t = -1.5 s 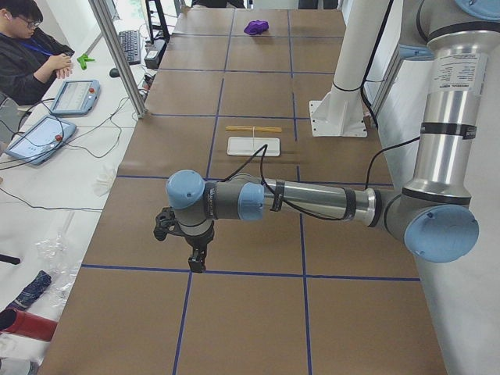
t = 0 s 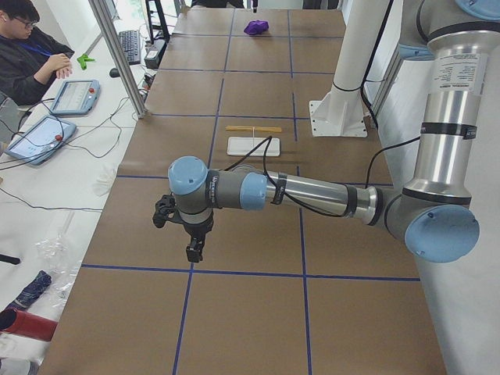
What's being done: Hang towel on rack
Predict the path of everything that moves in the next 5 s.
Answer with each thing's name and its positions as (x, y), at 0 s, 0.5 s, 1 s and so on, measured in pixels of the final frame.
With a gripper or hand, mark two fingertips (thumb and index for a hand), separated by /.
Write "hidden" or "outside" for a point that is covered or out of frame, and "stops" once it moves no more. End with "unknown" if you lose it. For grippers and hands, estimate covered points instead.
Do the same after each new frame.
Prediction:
purple towel: (256, 27) (256, 27) (256, 27) (255, 27) (252, 26) (249, 25) (224, 27) (215, 40) (218, 59) (231, 67) (242, 75)
robot's left gripper: (199, 258)/(208, 231) (199, 257)/(208, 230) (199, 257)/(208, 230) (198, 257)/(207, 230) (197, 257)/(206, 229) (191, 242)/(202, 216) (167, 207)/(180, 183) (166, 178)/(174, 154) (179, 131)/(182, 107) (201, 96)/(204, 73) (206, 87)/(211, 64)
robot's right gripper: (255, 17)/(254, 12) (259, 28)/(256, 23) (260, 31)/(256, 26) (260, 32)/(257, 27) (257, 30)/(257, 30) (245, 19)/(245, 18) (221, 11)/(221, 11) (212, 32)/(212, 32) (218, 48)/(218, 48) (235, 61)/(234, 61) (244, 66)/(244, 66)

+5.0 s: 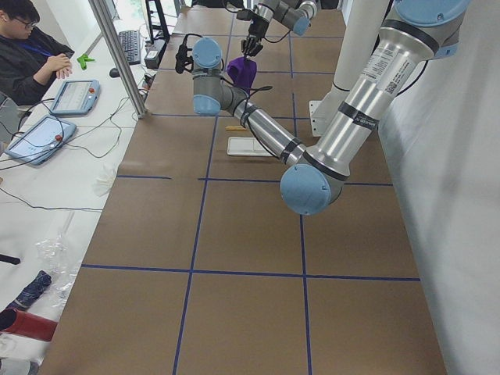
purple towel: (242, 75) (245, 76) (248, 76) (249, 77) (249, 77) (249, 77) (245, 85) (235, 103) (235, 109) (241, 106) (248, 102)
robot's left gripper: (206, 88)/(211, 65) (210, 83)/(213, 59) (219, 81)/(220, 58) (229, 80)/(230, 58) (234, 76)/(234, 56) (235, 71)/(235, 60) (235, 65)/(235, 64) (235, 65)/(235, 64) (235, 65)/(235, 64) (241, 60)/(241, 59) (239, 56)/(239, 56)
robot's right gripper: (244, 66)/(243, 65) (248, 67)/(248, 67) (249, 66)/(248, 66) (249, 66)/(248, 66) (249, 66)/(248, 66) (249, 66)/(249, 65) (249, 66)/(248, 65) (254, 65)/(247, 63) (258, 62)/(245, 60) (255, 51)/(244, 48) (242, 32)/(234, 28)

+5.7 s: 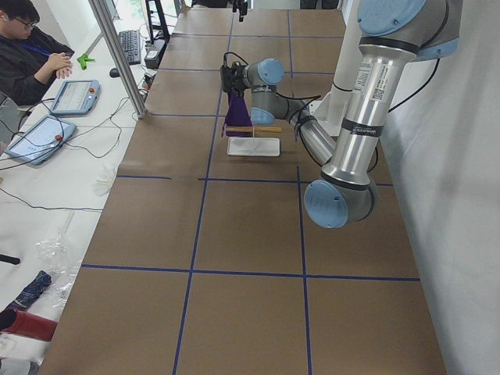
purple towel: (237, 116) (241, 121) (245, 126) (245, 129) (245, 132) (246, 135) (248, 137) stops
hand on the left: (65, 54)/(70, 61) (64, 53)/(70, 61) (64, 52)/(69, 60) (61, 51)/(67, 58) (59, 50)/(66, 56) (58, 44)/(65, 50) (57, 37)/(64, 44) (61, 39)/(66, 46) (66, 45)/(71, 52) (71, 52)/(76, 59) (72, 53)/(77, 60)
hand on the right: (71, 66)/(67, 77) (70, 67)/(67, 76) (69, 67)/(66, 76) (67, 67)/(63, 75) (64, 64)/(60, 72) (54, 47)/(50, 48) (44, 30)/(40, 25) (39, 24)/(34, 17) (36, 24)/(31, 18) (33, 23)/(27, 19) (30, 26)/(24, 21)
robot's left gripper: (229, 82)/(229, 82) (242, 99)/(242, 98) (253, 108)/(253, 108) (252, 126)/(252, 126) (249, 141)/(249, 140) (250, 149)/(250, 149) (248, 160)/(248, 155) (250, 173)/(250, 155) (240, 188)/(243, 170) (213, 191)/(220, 176) (200, 204)/(210, 188)
robot's right gripper: (241, 24)/(235, 16) (242, 23)/(236, 14) (243, 22)/(237, 14) (243, 22)/(237, 14) (242, 15)/(238, 7) (243, 9)/(240, 1) (244, 9)/(242, 1) (245, 10)/(243, 2) (247, 11)/(245, 3) (247, 9)/(246, 3) (244, 13)/(243, 8)

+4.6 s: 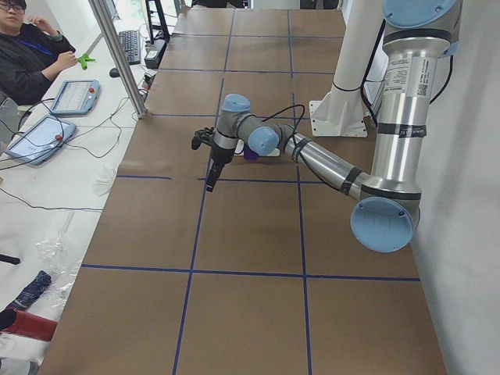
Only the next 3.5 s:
robot's left gripper: (210, 191)/(218, 176) (199, 207)/(209, 190) (191, 248)/(200, 225) (195, 271)/(201, 243) stops

